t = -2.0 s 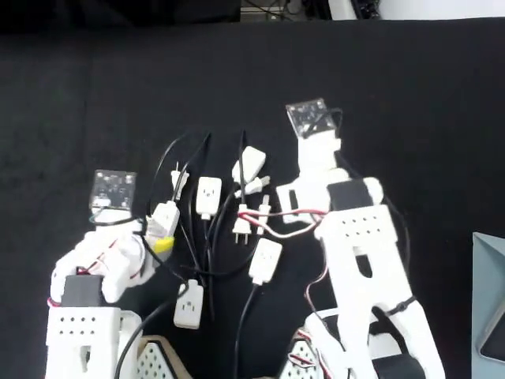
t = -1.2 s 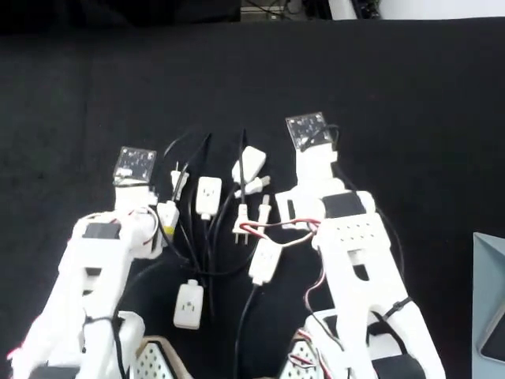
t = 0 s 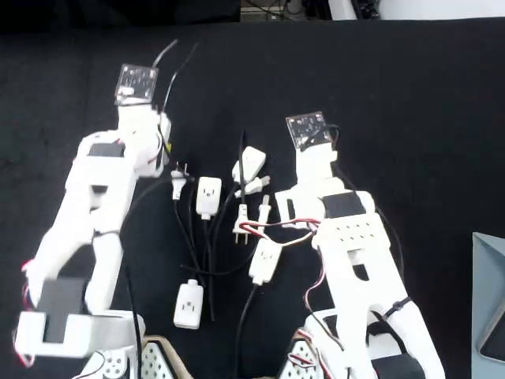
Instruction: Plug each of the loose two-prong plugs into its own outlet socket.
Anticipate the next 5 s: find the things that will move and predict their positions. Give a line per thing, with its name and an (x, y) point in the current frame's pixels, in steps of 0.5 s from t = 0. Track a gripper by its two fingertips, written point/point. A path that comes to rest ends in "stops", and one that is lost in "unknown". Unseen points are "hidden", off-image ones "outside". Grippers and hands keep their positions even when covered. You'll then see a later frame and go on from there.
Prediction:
white socket with inserted plug: (160, 128) (193, 92) (197, 101) (200, 111) stops
left gripper: (147, 139)/(170, 147) (181, 100)/(204, 107) (170, 91)/(194, 93) (158, 81)/(184, 78) (143, 83)/(169, 79) (118, 116)/(147, 111) (91, 184)/(118, 177) (84, 223)/(109, 214) (88, 233)/(111, 225) stops
right gripper: (296, 219)/(318, 215) (295, 221)/(317, 217) (295, 221)/(317, 217) (295, 221)/(317, 217) (295, 223)/(317, 219) (294, 223)/(316, 219) (289, 226)/(311, 220) (276, 229)/(298, 221) (254, 231)/(276, 220) (243, 228)/(264, 219) (241, 225)/(260, 217)

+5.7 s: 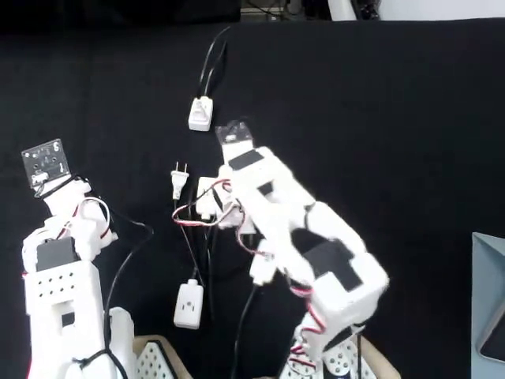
white two-prong plug: (245, 222) (268, 222) (291, 223) (314, 223) (317, 231) (311, 229) stops
right gripper: (238, 220)/(255, 215) (261, 220)/(277, 215) (284, 219)/(300, 215) (307, 219)/(323, 216) (307, 221)/(327, 217) (300, 227)/(320, 222) (300, 227)/(320, 222) (301, 223)/(320, 218) stops

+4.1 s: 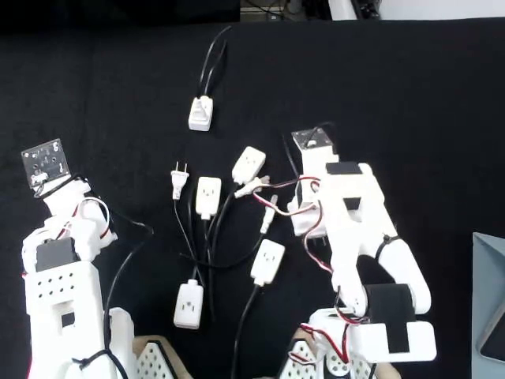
white two-prong plug: (315, 226) (315, 227) (313, 227) (313, 227) (313, 227) (312, 227) (313, 228) (314, 233) (317, 239) stops
right gripper: (306, 223)/(324, 219) (305, 223)/(324, 220) (303, 222)/(322, 217) (304, 221)/(323, 217) (302, 223)/(322, 218) (300, 226)/(320, 221) (304, 225)/(324, 221) (305, 226)/(325, 222) (309, 229)/(328, 225) (310, 234)/(330, 230) (306, 236)/(326, 232)

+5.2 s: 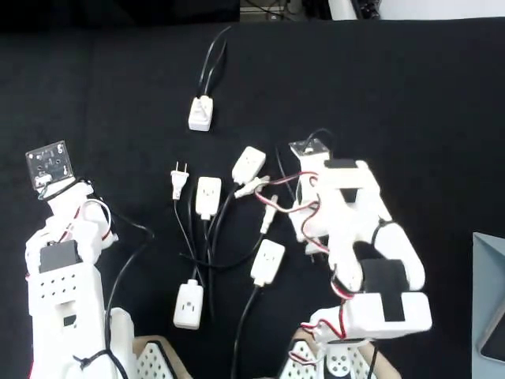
white two-prong plug: (314, 242) (314, 242) (314, 242) (314, 242) (303, 246) (303, 246) (304, 246) (306, 247) (305, 241) (305, 243) hidden
left gripper: (90, 236)/(114, 229) (90, 236)/(114, 229) (90, 236)/(114, 229) (90, 236)/(114, 229) (90, 236)/(114, 229) (90, 236)/(114, 229) (90, 236)/(114, 229) (90, 236)/(114, 229) (90, 236)/(114, 229) (90, 236)/(114, 229) (110, 244)/(138, 240)
right gripper: (304, 236)/(324, 232) (304, 236)/(324, 232) (305, 234)/(325, 230) (303, 237)/(323, 233) (294, 241)/(313, 235) (292, 239)/(312, 233) (294, 242)/(313, 236) (297, 246)/(314, 241) (297, 241)/(313, 236) (297, 240)/(313, 236) (305, 236)/(321, 233)

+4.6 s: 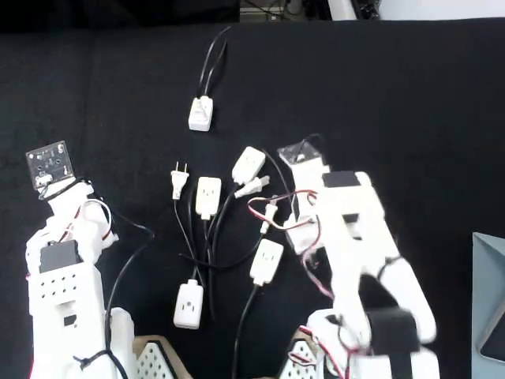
white two-prong plug: (179, 182) (179, 182) (179, 182) (179, 182) (179, 182) (179, 182) (181, 180) (181, 171) hidden (174, 156) (173, 163)
white outlet socket: (189, 305) (189, 305) (189, 305) (189, 305) (189, 305) (192, 306) (172, 322) (164, 284) (163, 219) (167, 230) (170, 232)
left gripper: (90, 236)/(114, 229) (115, 246)/(144, 242) (141, 256)/(175, 255) (166, 265)/(206, 268) (173, 283)/(208, 289) (179, 283)/(211, 290) (187, 285)/(201, 292) (173, 250)/(185, 256) (164, 183)/(176, 187) (154, 167)/(171, 171) (135, 177)/(160, 182)
right gripper: (297, 241)/(313, 236) (307, 235)/(323, 232) (317, 229)/(333, 228) (327, 223)/(342, 224) stops

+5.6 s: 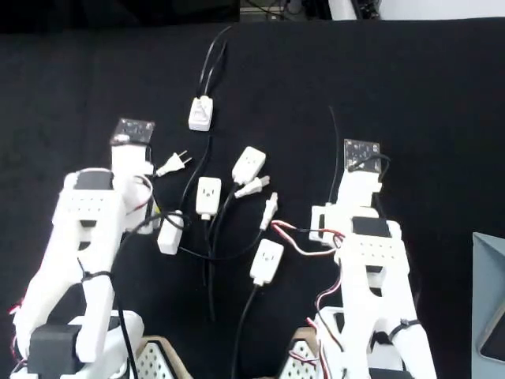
white two-prong plug: hidden hidden hidden hidden hidden hidden hidden (293, 202) (248, 213) (207, 207) (185, 223)
white outlet socket: (170, 232) (181, 235) (182, 235) (182, 236) (176, 225) (173, 217) stops
left gripper: (133, 208)/(159, 213) (167, 223)/(194, 228) (176, 227)/(205, 234) (170, 232)/(201, 239) (165, 223)/(189, 234) (159, 216)/(179, 230) (154, 217)/(174, 231) (117, 204)/(155, 207) (92, 189)/(135, 181) (96, 179)/(136, 170) (133, 177)/(174, 176)
right gripper: (325, 226)/(341, 227) (325, 226)/(341, 227) (325, 226)/(341, 227) (325, 226)/(341, 227) (325, 226)/(341, 227) (325, 226)/(341, 227) (325, 226)/(341, 227) (295, 213)/(311, 211) (242, 221)/(258, 212) (198, 216)/(215, 204) (176, 231)/(193, 216)

